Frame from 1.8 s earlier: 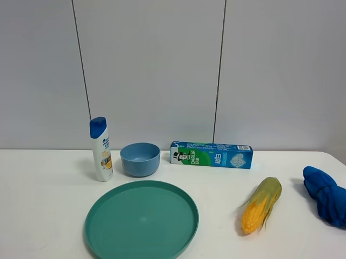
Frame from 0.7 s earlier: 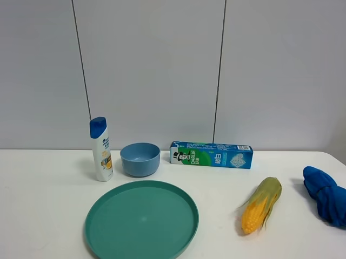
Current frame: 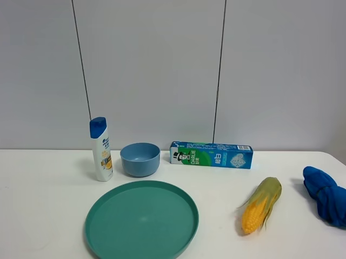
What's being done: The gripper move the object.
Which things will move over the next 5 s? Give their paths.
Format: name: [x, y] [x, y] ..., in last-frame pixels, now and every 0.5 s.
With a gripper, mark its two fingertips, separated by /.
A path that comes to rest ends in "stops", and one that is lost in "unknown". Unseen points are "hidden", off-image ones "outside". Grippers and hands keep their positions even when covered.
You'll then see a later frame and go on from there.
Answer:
yellow corn cob with green husk: [262, 205] [262, 205] [262, 205] [262, 205] [262, 205] [262, 205] [262, 205] [264, 206] [268, 170] [232, 65] [96, 45]
black two-finger gripper: outside outside outside outside [256, 168]/[308, 179] [246, 186]/[296, 199] [243, 196]/[289, 208] [249, 202]/[280, 210] [252, 168]/[277, 169] [206, 60]/[232, 55] [69, 36]/[103, 38]

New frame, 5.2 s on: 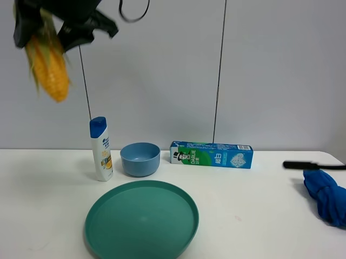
yellow corn cob with green husk: [45, 55] [14, 157] [13, 181] [24, 204] [41, 223] [42, 222] [42, 221] [44, 220] stops
black two-finger gripper: [19, 46]/[56, 51] [0, 148]/[28, 156] [2, 169]/[30, 178] [15, 192]/[42, 201] [32, 214]/[57, 221] [32, 215]/[60, 222] [24, 210]/[68, 223] outside outside outside outside

